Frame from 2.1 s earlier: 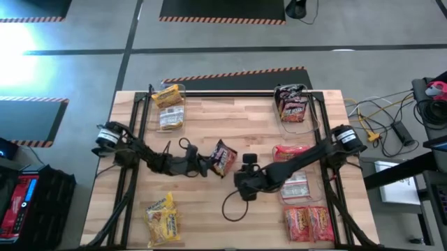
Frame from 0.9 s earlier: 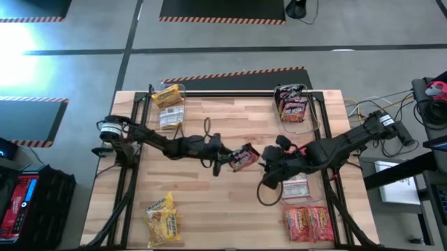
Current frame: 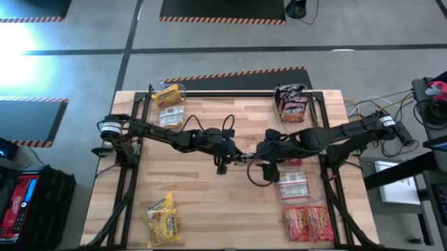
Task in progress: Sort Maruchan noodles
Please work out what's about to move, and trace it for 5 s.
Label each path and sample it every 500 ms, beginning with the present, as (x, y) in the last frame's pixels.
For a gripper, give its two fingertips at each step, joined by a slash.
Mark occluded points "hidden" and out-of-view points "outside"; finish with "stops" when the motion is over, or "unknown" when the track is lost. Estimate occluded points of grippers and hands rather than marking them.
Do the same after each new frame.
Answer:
black and red noodle packet: (248, 158) (249, 160) (250, 160) (249, 160) (255, 149) (268, 130) (281, 118) (290, 113) stops
robot's left gripper: (244, 156)/(243, 160) (248, 156)/(247, 160) (249, 156)/(248, 161) (250, 153)/(249, 159) (250, 145)/(250, 155) (248, 134)/(249, 145) (247, 133)/(248, 143) (245, 135)/(246, 145) stops
robot's right gripper: (256, 165)/(257, 153) (254, 167)/(254, 155) (254, 165)/(254, 157) (256, 163)/(256, 159) (259, 151)/(260, 147) (272, 131)/(273, 128) (293, 117)/(294, 114) (296, 113)/(297, 110) (294, 116)/(295, 113) stops

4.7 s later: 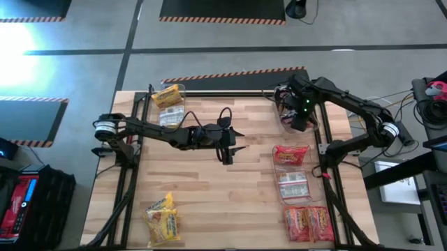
black and red noodle packet: (292, 115) (291, 114) (296, 123) stops
yellow noodle packet: (163, 227) (163, 227) (163, 227) (163, 227) (163, 227) (163, 227) (163, 227) (166, 222) (170, 217) (194, 192) (214, 178)
yellow noodle packet: (161, 211) (161, 211) (161, 211) (161, 211) (161, 211) (161, 211) hidden hidden (168, 200) (196, 176) (214, 163)
robot's left gripper: (244, 136)/(245, 146) (244, 136)/(245, 146) (243, 136)/(244, 146) (228, 130)/(233, 138) (230, 153)/(233, 162) (211, 165)/(215, 174) (193, 199)/(196, 209) (156, 224)/(161, 234) (158, 212)/(162, 221) (186, 184)/(189, 193) (211, 170)/(213, 179)
robot's right gripper: (297, 120)/(297, 117) (294, 116)/(294, 114) (296, 113)/(298, 107) (280, 120)/(282, 117) (269, 154)/(269, 149) (244, 177)/(245, 172) (244, 185)/(244, 179) (243, 187)/(243, 181) (243, 188)/(243, 182) (243, 187)/(243, 182) (239, 184)/(240, 180)

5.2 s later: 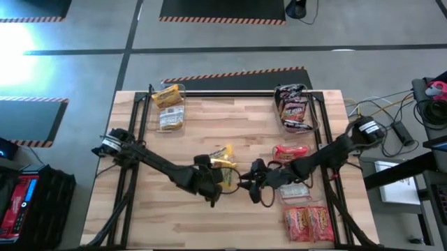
yellow noodle packet: (221, 174) (224, 174) (224, 174) (224, 174) (224, 174) (224, 173) (223, 172) (222, 168) (214, 146) (207, 106) (197, 98)
robot's left gripper: (215, 170)/(217, 179) (215, 170)/(217, 179) (215, 170)/(217, 179) (216, 170)/(218, 179) (219, 168)/(222, 177) (219, 165)/(222, 174) (218, 164)/(222, 173) (205, 160)/(209, 170) (178, 162)/(182, 170) (172, 158)/(177, 166) (170, 141)/(177, 148)
robot's right gripper: (237, 184)/(239, 178) (236, 177)/(239, 170) (232, 180)/(236, 173) (228, 178)/(233, 170) (227, 177)/(230, 170) (226, 178)/(229, 171) (226, 177)/(228, 173) (226, 176)/(227, 173) (218, 153)/(219, 148) (214, 114)/(215, 109) (204, 103)/(205, 98)

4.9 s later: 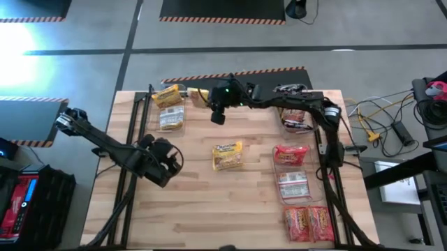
yellow noodle packet: (200, 98) (198, 102) (215, 118) (227, 129) (233, 136) (239, 142) (234, 145) (226, 147) (223, 145) (220, 135) (208, 110)
robot's left gripper: (171, 144)/(178, 151) (168, 131)/(176, 137) (194, 142)/(199, 149) (201, 137)/(205, 142) (211, 140)/(216, 148) (222, 141)/(226, 150) (223, 141)/(226, 150) (223, 139)/(226, 147) (224, 139)/(226, 144) (223, 135)/(225, 139) (201, 105)/(204, 109)
robot's right gripper: (207, 104)/(208, 99) (203, 105)/(203, 101) (224, 120)/(223, 115) (235, 132)/(233, 128) (241, 141)/(239, 137) (243, 149)/(240, 145) (239, 148)/(236, 144) (232, 145)/(229, 141) (231, 146)/(228, 140) (238, 134)/(235, 125) (244, 131)/(242, 122)

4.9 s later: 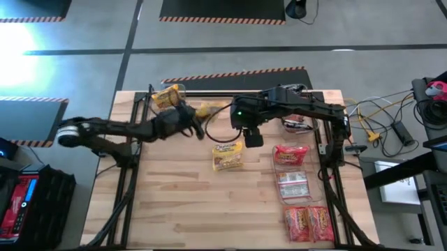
yellow noodle packet: (211, 110) (197, 108) (183, 106) (170, 104) (171, 101) (172, 98) stops
robot's left gripper: (208, 110)/(210, 114) (173, 101)/(177, 103) (167, 100)/(171, 101) (169, 101)/(173, 103) (165, 98)/(173, 102) (154, 98)/(163, 102) (177, 108)/(183, 114) (194, 131)/(198, 139) (201, 136)/(205, 144) (202, 135)/(206, 144) (201, 141)/(205, 149)
robot's right gripper: (243, 130)/(241, 121) (255, 136)/(253, 128) (255, 137)/(254, 129) (252, 137)/(250, 130) (251, 139)/(250, 132) (251, 139)/(250, 132) (242, 150)/(240, 143) (235, 165)/(235, 160) (236, 163)/(237, 160) (239, 163)/(240, 162) (244, 163)/(244, 161)

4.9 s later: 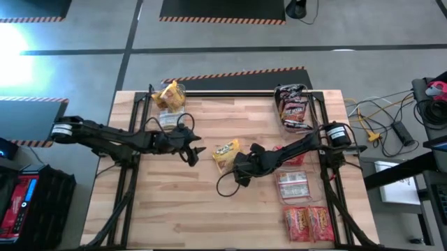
robot's left gripper: (202, 139)/(206, 147) (200, 146)/(204, 153) (202, 146)/(206, 153) (203, 152)/(207, 158) (210, 157)/(214, 159) (211, 155)/(216, 154) (213, 156)/(218, 156) (215, 162)/(220, 162) stops
robot's right gripper: (243, 163)/(244, 161) (239, 162)/(240, 161) (242, 157)/(243, 156) (244, 155)/(244, 154) (242, 156)/(243, 155) (240, 156)/(240, 155) (236, 155)/(236, 154) (234, 153)/(235, 153) (235, 152)/(235, 152) (232, 159)/(232, 159) (230, 164)/(230, 164)

